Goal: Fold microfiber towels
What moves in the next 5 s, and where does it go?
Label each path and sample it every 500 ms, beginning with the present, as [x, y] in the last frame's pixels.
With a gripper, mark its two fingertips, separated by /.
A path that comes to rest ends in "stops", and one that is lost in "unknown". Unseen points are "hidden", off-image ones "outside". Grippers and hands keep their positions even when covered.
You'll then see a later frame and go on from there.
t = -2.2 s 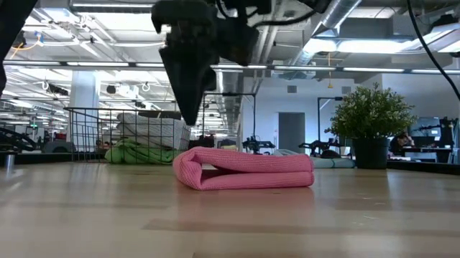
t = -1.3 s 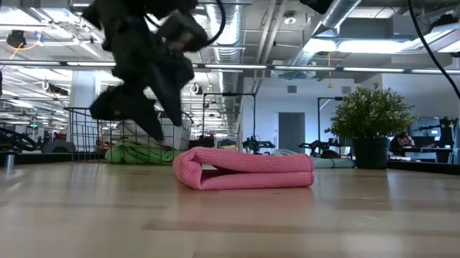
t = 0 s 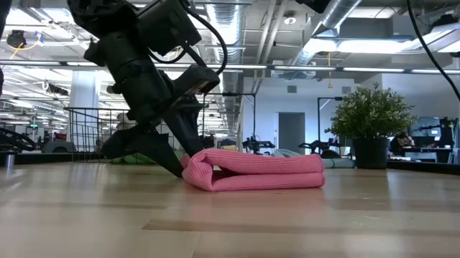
pink microfiber towel: [252, 171] [241, 169] [185, 165] [168, 164] [168, 164] [168, 164] [168, 164] [167, 164] [150, 156] [141, 143] [146, 115]
robot's left gripper: [182, 183]/[199, 173] [187, 182]/[187, 181] [146, 156]/[146, 156] [137, 158]/[141, 157] [147, 156]/[159, 151] [134, 147]/[147, 143] [144, 161]/[158, 157] [137, 173]/[149, 171] [135, 167]/[135, 167] [141, 123]/[141, 123] [147, 87]/[147, 87]
robot's right gripper: outside/[298, 3] outside/[296, 6] outside/[294, 9] stops

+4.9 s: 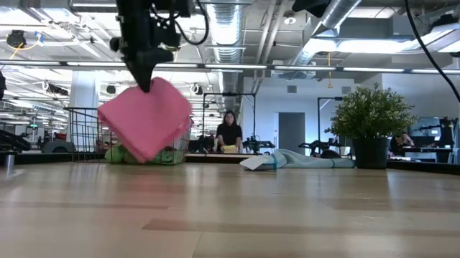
pink microfiber towel: [145, 118] [150, 97] [153, 106] [154, 114] [153, 116] [152, 117] [151, 121] stops
robot's left gripper: [145, 92]/[145, 92] [147, 82]/[147, 82] [155, 104]/[155, 104] [153, 111]/[154, 112] [152, 111]/[159, 114] [166, 86]/[173, 87] [159, 121]/[166, 122] [160, 119]/[167, 120] [185, 81]/[188, 80] [258, 100]/[258, 102] [272, 158]/[275, 165]
robot's right gripper: outside/[293, 11] outside/[293, 11] outside/[293, 10] outside/[292, 13] outside/[292, 13] outside/[292, 13] outside/[292, 13] outside/[292, 13] outside/[292, 13] outside/[304, 8] outside/[306, 7]

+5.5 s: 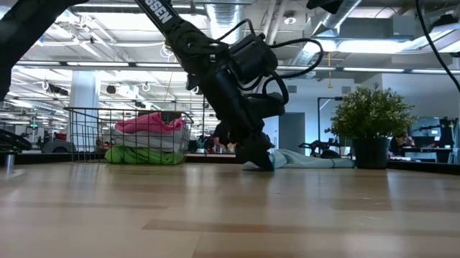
light blue microfiber towel: [296, 161] [282, 153] [267, 146] [252, 139] [236, 131] [222, 124] [220, 120] [214, 110] [198, 97] [195, 91] [188, 87]
robot's left gripper: [267, 160]/[270, 167] [267, 166]/[269, 170] [255, 146]/[255, 146] [224, 72]/[224, 72] [213, 40]/[213, 40] [210, 23]/[210, 23] [205, 24]/[205, 24] outside outside outside outside
robot's right gripper: outside/[308, 8] outside/[308, 8] outside/[312, 11] [310, 11]/[302, 22] [235, 36]/[232, 42] [204, 37]/[203, 45] [214, 22]/[213, 30] [206, 43]/[205, 49] [212, 41]/[208, 48] [216, 62]/[212, 69] [224, 70]/[219, 76]

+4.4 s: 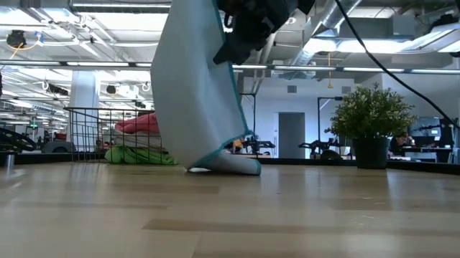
light blue microfiber towel: [197, 92] [190, 87] [181, 87] [198, 82] [223, 93] [260, 82] [267, 85] [273, 92] [277, 95] [265, 119] [276, 138]
robot's left gripper: outside outside outside outside outside outside outside outside outside [147, 39]/[147, 39] [178, 65]/[178, 65]
robot's right gripper: [215, 62]/[210, 69] [222, 68]/[217, 74] [224, 75]/[222, 80] [246, 72]/[246, 72] [300, 39]/[300, 40] [321, 21]/[321, 21] [348, 21]/[348, 21] [378, 18]/[378, 18] [415, 20]/[414, 21] [402, 76]/[401, 77] [378, 110]/[378, 110]

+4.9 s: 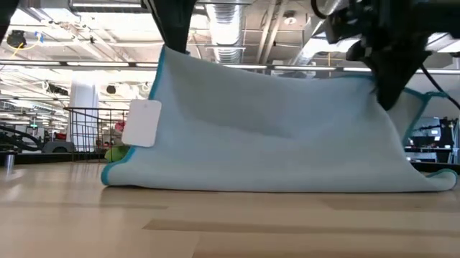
light blue microfiber towel: [277, 136] [273, 144] [270, 152] [267, 159] [264, 167] [262, 173] [261, 173] [247, 170] [225, 162] [192, 154] [156, 150]
robot's left gripper: [176, 61]/[176, 61] [166, 90]/[166, 90] [153, 116]/[153, 116] [161, 117]/[165, 122] [148, 66]/[153, 68] [136, 39]/[142, 37] [135, 40]/[141, 37] [128, 37]/[134, 34] [107, 18]/[113, 12] outside outside
robot's right gripper: [385, 109]/[385, 109] [360, 112]/[359, 112] [348, 114]/[347, 114] [344, 116]/[341, 114] [435, 100]/[397, 104] [456, 171]/[418, 166] [456, 191]/[427, 185] [374, 143]/[373, 143] [262, 81]/[262, 82] [199, 60]/[199, 60] [141, 59]/[141, 59]

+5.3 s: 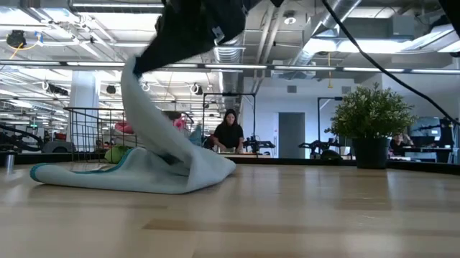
light blue microfiber towel: [147, 155] [140, 163] [135, 170] [135, 170] [135, 169] [135, 169] [135, 169] [135, 169] [137, 170] [144, 169] [149, 165]
robot's left gripper: outside outside outside outside outside outside [36, 125]/[45, 123] [64, 158]/[75, 160] [76, 184]/[87, 185] [88, 189]/[92, 189] [106, 148]/[106, 148]
robot's right gripper: [134, 72]/[133, 72] [136, 85]/[135, 85] [206, 126]/[201, 126] [176, 134]/[176, 132] [157, 107]/[161, 109] [225, 18]/[223, 30] outside outside outside outside outside/[268, 7]

